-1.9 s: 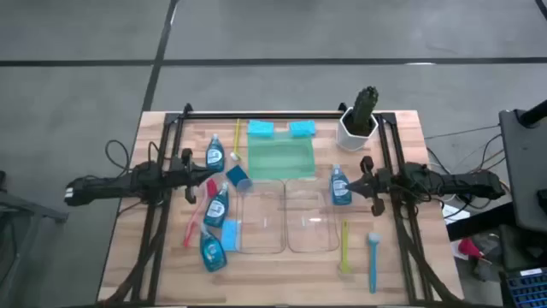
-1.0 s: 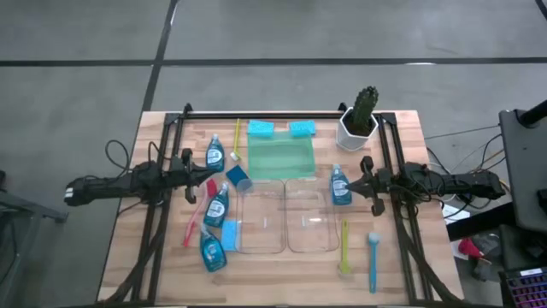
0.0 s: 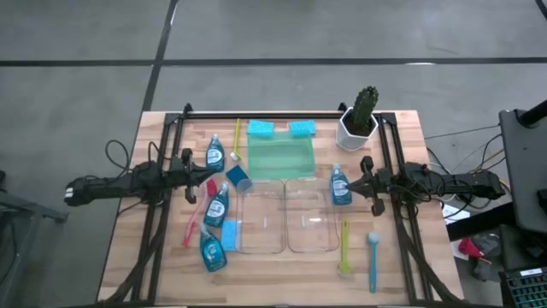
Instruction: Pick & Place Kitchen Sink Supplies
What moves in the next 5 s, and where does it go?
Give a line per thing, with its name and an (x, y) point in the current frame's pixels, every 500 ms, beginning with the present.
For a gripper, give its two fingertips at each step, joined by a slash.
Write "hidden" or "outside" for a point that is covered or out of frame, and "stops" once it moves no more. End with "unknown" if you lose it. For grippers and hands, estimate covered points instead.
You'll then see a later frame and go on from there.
robot's right gripper: (345, 187)/(345, 187) (346, 183)/(345, 183) (345, 167)/(345, 167) (337, 165)/(337, 167) (334, 164)/(334, 167) (336, 168)/(344, 171) (335, 169)/(345, 171) (331, 167)/(340, 169) stops

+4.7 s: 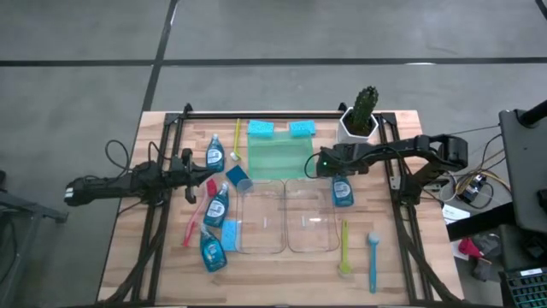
blue dish soap bottle: (342, 188) (341, 181) (341, 175) (345, 171) (337, 174) (321, 181) (304, 190) (304, 193) (307, 197) (302, 201) (297, 201)
robot's right gripper: (332, 171)/(338, 170) (331, 166)/(338, 165) (333, 154)/(339, 154) (336, 149)/(341, 148) (329, 156)/(332, 153) (304, 169)/(306, 163) (287, 182)/(288, 175) (299, 185)/(300, 177) (301, 190)/(301, 182) (296, 195)/(296, 187) (292, 195)/(293, 187)

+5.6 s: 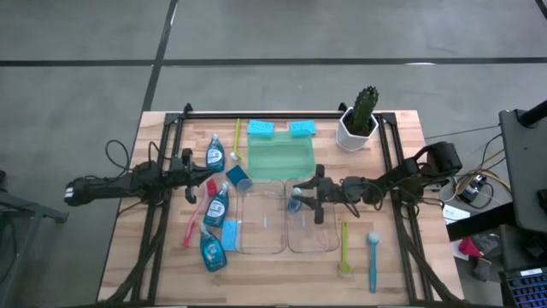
robot's right gripper: (292, 196)/(292, 187) (294, 190)/(295, 179) (314, 173)/(312, 165) (325, 173)/(321, 168) (329, 220)/(329, 216) (350, 239)/(356, 236) (363, 253)/(372, 250) (373, 258)/(383, 256) (370, 255)/(379, 253) (368, 256)/(374, 255) (366, 264)/(369, 263)

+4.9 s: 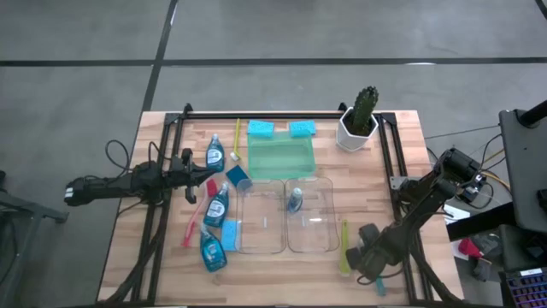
blue dish brush: (371, 265) (365, 279) (325, 253) (284, 202) (253, 171) (250, 198) (257, 212) (259, 214) stops
robot's right gripper: (368, 260)/(370, 260) (359, 281)/(362, 279) (318, 247)/(320, 246) (278, 195)/(279, 193) (249, 165)/(251, 164) (246, 194)/(248, 193) (250, 208)/(252, 206) (252, 211)/(255, 209) (253, 209)/(256, 207) (255, 211)/(258, 209) (254, 214)/(258, 211)

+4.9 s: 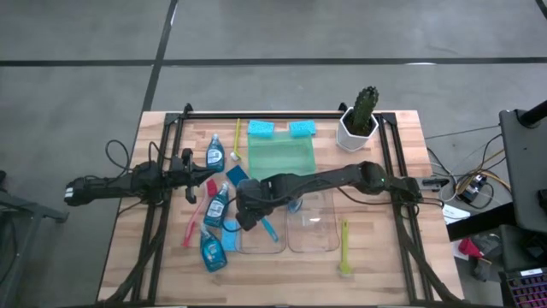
blue dish brush: (261, 216) (260, 224) stops
robot's right gripper: (254, 212)/(257, 210) (255, 216)/(257, 214) (248, 221)/(251, 219) (292, 225)/(294, 223) (304, 237)/(306, 234) (338, 249)/(348, 244) (353, 266)/(367, 263) (346, 268)/(359, 266) (339, 269)/(351, 268) (338, 267)/(348, 266) (344, 269)/(349, 268)

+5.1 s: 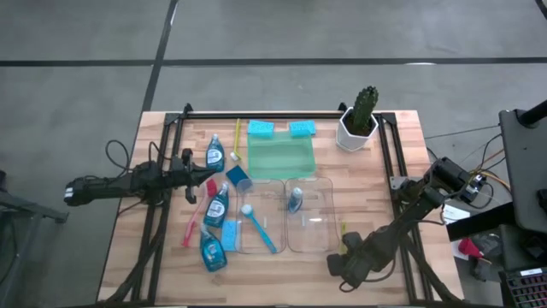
lime green dish brush: (347, 253) (350, 254) (357, 254) (358, 252) stops
robot's right gripper: (346, 269)/(349, 269) (351, 272)/(351, 272) (360, 267)/(361, 267) (360, 254)/(361, 254) (355, 263)/(365, 260) (357, 268)/(365, 265) (362, 267)/(363, 267) (368, 265)/(368, 265) (365, 259)/(366, 258) (359, 267)/(370, 263) (361, 270)/(369, 267)

